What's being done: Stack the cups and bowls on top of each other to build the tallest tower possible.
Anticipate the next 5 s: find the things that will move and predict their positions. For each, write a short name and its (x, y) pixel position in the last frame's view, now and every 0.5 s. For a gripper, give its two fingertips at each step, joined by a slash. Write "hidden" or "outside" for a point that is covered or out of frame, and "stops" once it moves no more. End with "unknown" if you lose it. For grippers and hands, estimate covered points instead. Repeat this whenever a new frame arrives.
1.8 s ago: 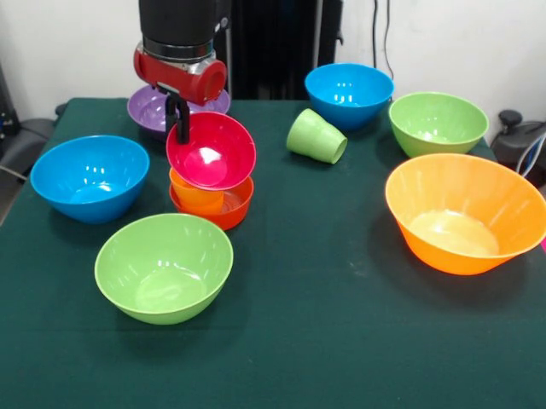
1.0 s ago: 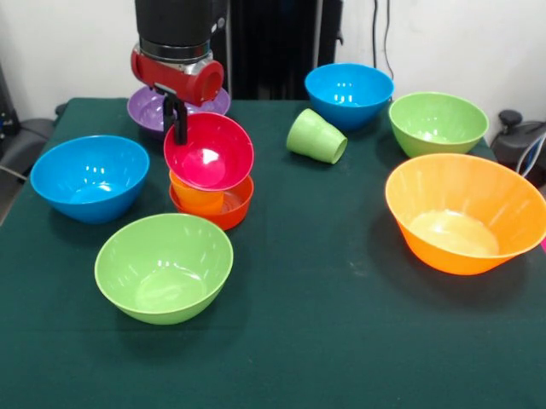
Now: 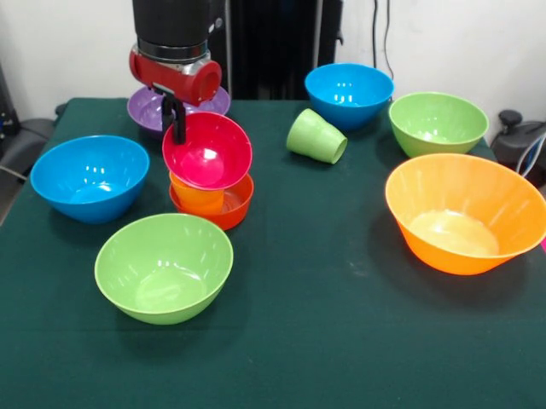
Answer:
pink bowl: (207, 152) (207, 152) (207, 152) (207, 151) (207, 145) (209, 140) (200, 138) (192, 136) (187, 137) stops
gripper: (178, 143)/(178, 143) (178, 143)/(178, 143) (178, 143)/(178, 143) (178, 142)/(178, 142) (178, 139)/(178, 139) (180, 132)/(180, 132) (174, 130)/(174, 130) (165, 129)/(165, 129) stops

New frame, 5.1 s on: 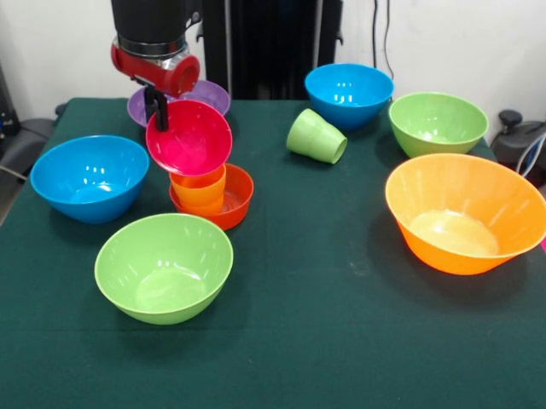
pink bowl: (189, 138) (190, 139) (192, 140) (193, 145) (188, 150) (191, 151) (198, 151) (200, 150) (201, 150) (201, 151) (199, 154)
gripper: (162, 130)/(162, 130) (163, 131)/(163, 131) (165, 132)/(165, 132) (166, 136)/(166, 136) (159, 143)/(159, 143) (162, 144)/(162, 144) (170, 143)/(170, 143) (172, 143)/(172, 143) (174, 143)/(174, 143) (174, 143)/(174, 143) (169, 147)/(169, 147)

